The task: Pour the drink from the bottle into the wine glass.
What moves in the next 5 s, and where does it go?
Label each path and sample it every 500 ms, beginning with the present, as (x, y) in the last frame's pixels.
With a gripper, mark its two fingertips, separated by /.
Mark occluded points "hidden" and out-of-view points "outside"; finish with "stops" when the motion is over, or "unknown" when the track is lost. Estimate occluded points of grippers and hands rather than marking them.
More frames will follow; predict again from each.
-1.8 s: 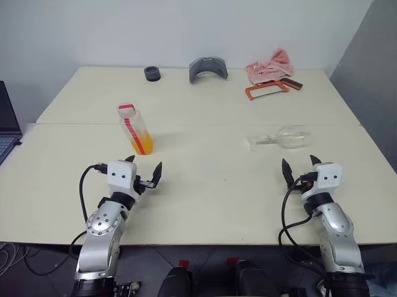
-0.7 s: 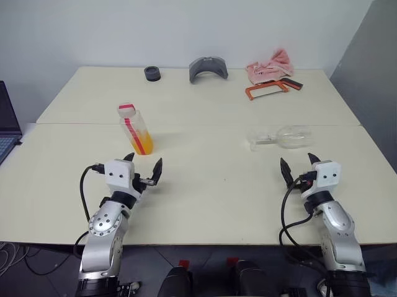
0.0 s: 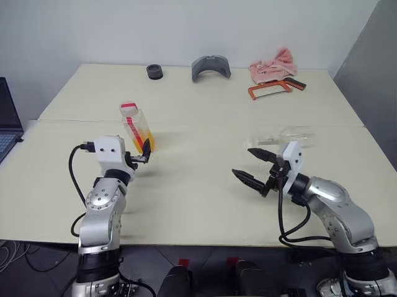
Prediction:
clear bottle of orange drink: (138, 130) (139, 129) (140, 129) (140, 129) (140, 129) (152, 130) (178, 139) (210, 152) (229, 160) stops
white bottle cap with red stripe: (128, 108) (129, 108) (130, 107) (131, 106) (132, 106) (144, 108) (172, 117) (208, 130) (230, 139) (232, 141) (234, 143)
left gripper: (118, 136)/(148, 138) (122, 128)/(151, 129) (125, 119)/(154, 120) (125, 115)/(154, 115) (127, 113)/(149, 113) (141, 114)/(160, 115) (175, 122)/(190, 128) (216, 137)/(224, 147) (242, 146)/(246, 160) (242, 148)/(247, 162) (243, 150)/(247, 164)
right gripper: (232, 170)/(247, 149) (228, 167)/(242, 146) (224, 164)/(237, 142) (221, 164)/(234, 142) (221, 166)/(234, 143) (222, 164)/(235, 141) (221, 160)/(236, 137) (219, 155)/(235, 132) (215, 149)/(232, 128) (215, 146)/(226, 130) (219, 150)/(224, 133)

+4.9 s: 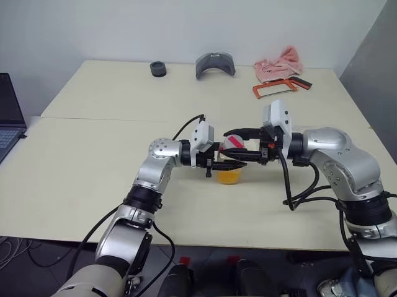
right gripper: (220, 152)/(223, 134) (216, 145)/(227, 130) (214, 141)/(228, 128) (217, 152)/(231, 132) (218, 151)/(237, 128) (216, 139)/(237, 125) (215, 145)/(227, 131) (213, 151)/(221, 127) (215, 145)/(231, 123) (222, 147)/(238, 125) (233, 150)/(250, 129)

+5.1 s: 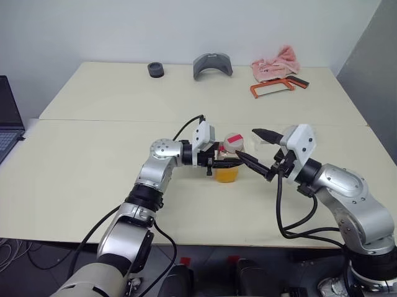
right gripper: (235, 151)/(252, 130) (228, 149)/(242, 131) (221, 147)/(232, 132) (219, 147)/(228, 129) (221, 144)/(235, 122) (216, 149)/(232, 126) (223, 149)/(241, 128) (225, 151)/(243, 130) (224, 150)/(243, 130) (231, 152)/(249, 132) (232, 157)/(248, 136)

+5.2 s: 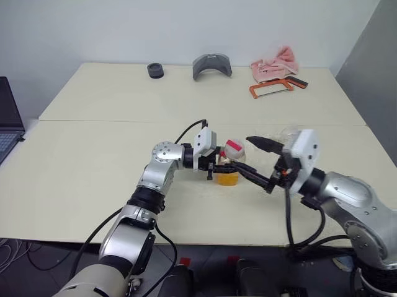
clear bottle of orange drink: (231, 165) (231, 165) (231, 165) (231, 165) (231, 165) (231, 165) (231, 165) (231, 165) (230, 165) (230, 165) (217, 156)
white bottle cap with red stripe: (234, 148) (234, 148) (234, 148) (234, 148) (234, 148) (234, 148) (234, 147) (234, 146) (241, 141) (273, 144) (305, 185)
left gripper: (243, 153)/(247, 168) (243, 153)/(247, 168) (243, 153)/(247, 168) (243, 153)/(247, 168) (243, 153)/(247, 168) (243, 153)/(247, 168) (243, 153)/(247, 168) (243, 153)/(247, 168) (243, 154)/(247, 168) (242, 154)/(246, 168) (226, 144)/(233, 156)
right gripper: (231, 161)/(246, 138) (222, 151)/(239, 130) (226, 154)/(243, 133) (227, 156)/(244, 136) (226, 158)/(242, 137) (225, 158)/(240, 138) (224, 152)/(235, 137) (223, 149)/(232, 135) (229, 145)/(237, 130) (262, 145)/(273, 133) (289, 180)/(307, 169)

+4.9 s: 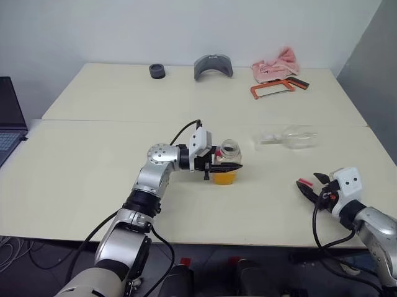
clear bottle of orange drink: (227, 163) (178, 127) (161, 126) (145, 125) (131, 124) (131, 124) (131, 124) (129, 126) (128, 126) stops
white bottle cap with red stripe: (306, 184) (297, 188) hidden hidden hidden hidden hidden (300, 189) (300, 189) hidden (298, 189)
clear wine glass: (288, 137) (285, 137) (286, 137) (288, 137) (289, 137) (289, 137) (289, 137) (287, 137) (286, 137) (284, 135) (284, 117)
left gripper: (239, 152)/(243, 166) (174, 113)/(192, 119) (156, 119)/(177, 124) (138, 124)/(163, 129) (122, 129)/(151, 134) (125, 146)/(151, 150) (169, 155)/(185, 173) (197, 161)/(206, 186) (201, 168)/(208, 194) (202, 172)/(208, 198) (190, 150)/(202, 172)
right gripper: (296, 181)/(313, 173) (262, 174)/(280, 152) (235, 174)/(251, 151) (208, 174)/(222, 150) (186, 175)/(199, 150) (203, 185)/(216, 162) (238, 155)/(248, 157) (263, 132)/(275, 143) (269, 124)/(285, 137) (270, 128)/(287, 128) (266, 123)/(277, 126)

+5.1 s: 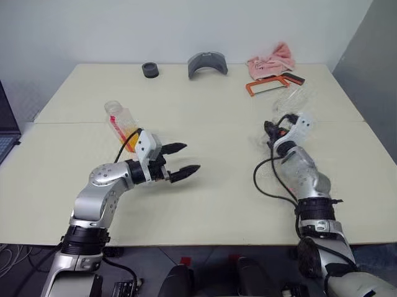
clear bottle of orange drink: (125, 127) (125, 127) (125, 127) (125, 127) (125, 127) (126, 126) (132, 125) stops
clear wine glass: (283, 113) (265, 122) (212, 130) (200, 132) (199, 132) (201, 132) (206, 132) stops
left gripper: (187, 145)/(200, 166) (179, 142)/(194, 161) (160, 139)/(178, 157) (158, 135)/(177, 154) (157, 133)/(178, 151) (145, 145)/(167, 159) (113, 147)/(140, 152) (114, 134)/(141, 140) (118, 125)/(145, 131) (121, 118)/(145, 124) (124, 119)/(141, 123)
right gripper: (265, 121)/(275, 126) (252, 130)/(261, 133) (203, 140)/(212, 140) (190, 147)/(204, 143) (192, 158)/(211, 144) (211, 180)/(223, 158) (209, 196)/(217, 166) (204, 184)/(214, 155) (202, 178)/(214, 149) (200, 174)/(213, 145) (200, 172)/(213, 143)

